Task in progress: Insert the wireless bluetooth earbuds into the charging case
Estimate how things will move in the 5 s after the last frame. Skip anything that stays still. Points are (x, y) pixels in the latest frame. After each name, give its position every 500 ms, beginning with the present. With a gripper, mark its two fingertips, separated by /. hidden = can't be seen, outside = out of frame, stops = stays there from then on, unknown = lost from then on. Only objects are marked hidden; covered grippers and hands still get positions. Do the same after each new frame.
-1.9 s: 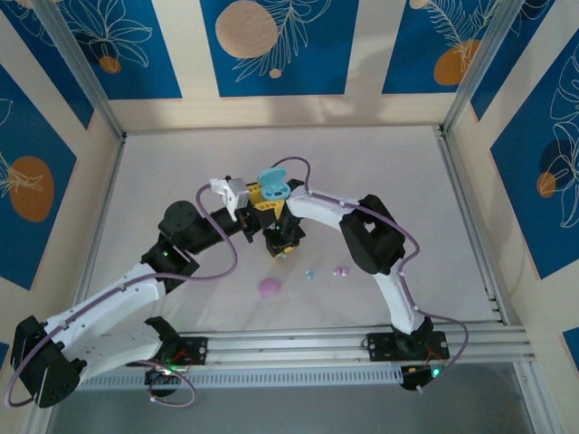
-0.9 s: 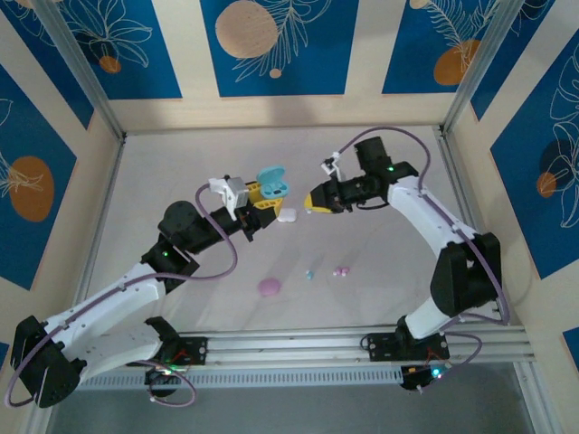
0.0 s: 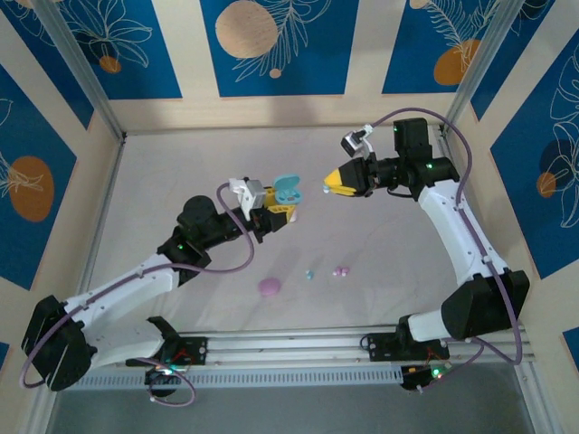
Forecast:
blue earbud: (327, 189) (318, 192) (313, 192) (308, 192) (304, 192) (301, 193) stops
robot's right gripper: (325, 182)/(324, 184) (317, 184)/(316, 186) (311, 186)/(311, 188) (304, 186)/(305, 188) (301, 186)/(303, 187) (299, 188)/(302, 188) (299, 189)/(302, 188) (298, 189)/(302, 187) (298, 188)/(304, 186) (301, 187)/(309, 184) (342, 184)/(351, 185)

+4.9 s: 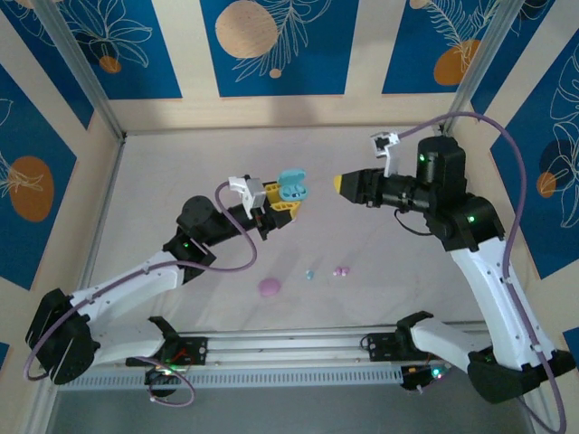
blue earbud: (309, 274) (309, 274) (308, 274) (306, 275) (303, 275) (298, 275) (298, 277) (300, 281) (301, 284) stops
robot's right gripper: (334, 180)/(343, 178) (322, 248)/(331, 252) (306, 269)/(317, 272) (304, 272)/(314, 275) (298, 270)/(308, 273) (290, 261)/(300, 263) (287, 269)/(296, 268) (294, 279)/(302, 278) (291, 276)/(299, 274) (289, 278)/(298, 276) (297, 285)/(305, 283)

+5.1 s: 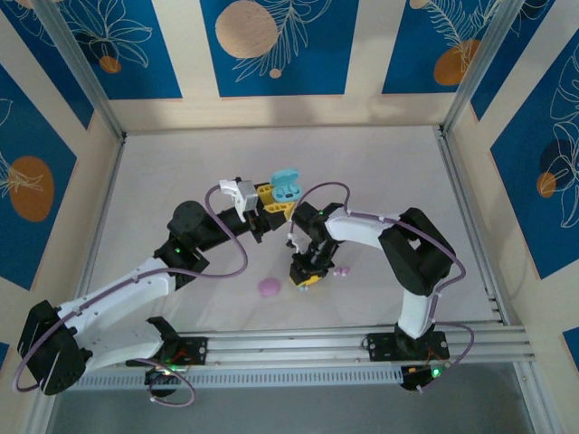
blue charging case: (286, 185) (286, 186) (286, 186) (286, 186) (286, 186) (286, 186) (296, 190) (303, 193) stops
blue earbud: (294, 192) (294, 192) (294, 192) (294, 192) (294, 192) (295, 192) (303, 196) (308, 199) hidden hidden hidden
blue earbud: (303, 288) (303, 288) (303, 288) (303, 288) (306, 284) (319, 252) (324, 215) (321, 197) (310, 198) (300, 198) hidden
robot's left gripper: (287, 191)/(293, 201) (287, 191)/(293, 202) (287, 191)/(293, 201) (287, 191)/(293, 202) (287, 191)/(293, 202) (287, 191)/(293, 201) (298, 196)/(303, 205) (305, 199)/(310, 209) stops
robot's right gripper: (297, 285)/(306, 283) (298, 283)/(307, 280) (298, 287)/(306, 283) (298, 288)/(306, 284) (299, 288)/(306, 285) (315, 248)/(320, 248) (336, 190)/(339, 191) (311, 195)/(314, 195) (298, 197)/(302, 197) stops

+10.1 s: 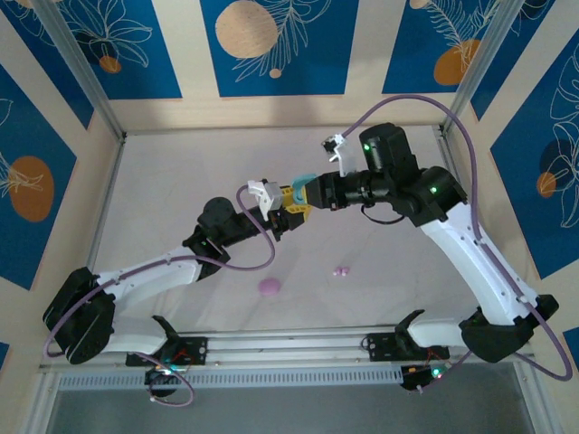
blue charging case: (306, 190) (308, 191) (309, 193) (310, 193) (310, 191) (318, 190) (333, 190) (331, 200) (316, 208) (314, 214) (315, 220)
robot's left gripper: (306, 195)/(311, 204) (308, 197)/(312, 207) (310, 194)/(314, 204) (310, 192)/(314, 202) (310, 189)/(315, 199) (309, 187)/(317, 201) (293, 185)/(309, 207) (262, 191)/(285, 206) (256, 196)/(279, 208) stops
robot's right gripper: (302, 193)/(310, 191) (321, 160)/(331, 160) (306, 172)/(316, 174) (316, 182)/(324, 190) (312, 188)/(315, 196) (311, 190)/(312, 194) (334, 186)/(336, 190) (330, 204)/(333, 209) (317, 203)/(321, 207) (310, 215)/(315, 218) (314, 218)/(326, 224)

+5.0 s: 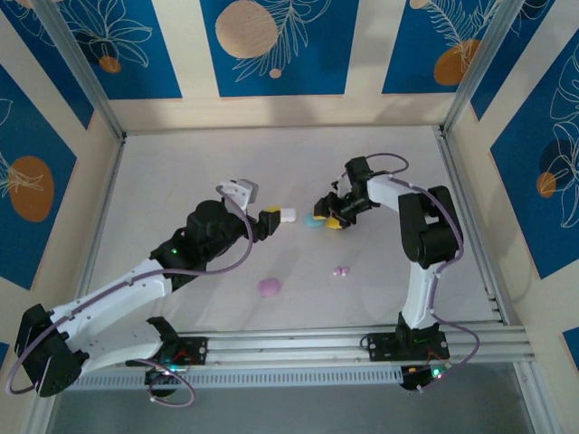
pink charging case: (270, 287) (270, 287) (270, 287) (271, 281) (275, 266) (279, 252) (289, 234) (300, 216) (307, 206) (307, 204) (312, 196)
robot's left gripper: (254, 195)/(277, 207) (239, 193)/(265, 200) (213, 199)/(236, 196) (214, 200)/(236, 197) (214, 201)/(236, 199) (220, 201)/(242, 200) (274, 192)/(290, 196) (294, 198)/(306, 202) (301, 198)/(308, 199) (303, 197)/(307, 197) (306, 190)/(309, 189)
robot's right gripper: (315, 218)/(326, 224) (311, 219)/(323, 217) (285, 291)/(285, 272) (278, 293)/(276, 274) (275, 292)/(273, 278) (278, 273)/(278, 262) (304, 225)/(308, 215) (304, 217)/(310, 207) (305, 214)/(312, 204) (305, 213)/(313, 201) (313, 213)/(324, 194)

